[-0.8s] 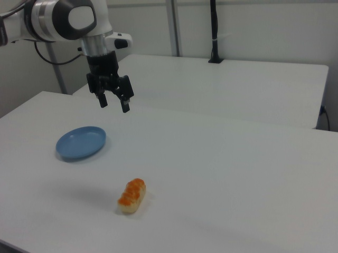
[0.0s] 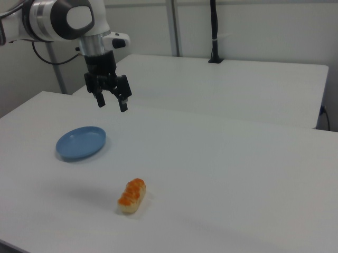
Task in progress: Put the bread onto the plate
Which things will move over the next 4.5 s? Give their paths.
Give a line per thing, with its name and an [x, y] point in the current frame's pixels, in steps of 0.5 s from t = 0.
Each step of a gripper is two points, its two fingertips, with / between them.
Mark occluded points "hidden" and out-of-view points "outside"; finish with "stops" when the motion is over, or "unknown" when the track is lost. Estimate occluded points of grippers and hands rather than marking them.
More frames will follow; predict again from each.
orange-topped bread: [132, 196] [132, 196] [132, 196] [132, 196] [132, 196] [112, 175] [93, 154] [81, 143] stops
gripper: [124, 111]/[104, 107] [125, 133]/[104, 128] [133, 174]/[111, 171] [140, 189]/[117, 187] [141, 196]/[125, 195] [129, 165]/[115, 162] [94, 132]/[83, 129] [87, 147]/[78, 144] [91, 142]/[77, 136] [105, 112]/[87, 108]

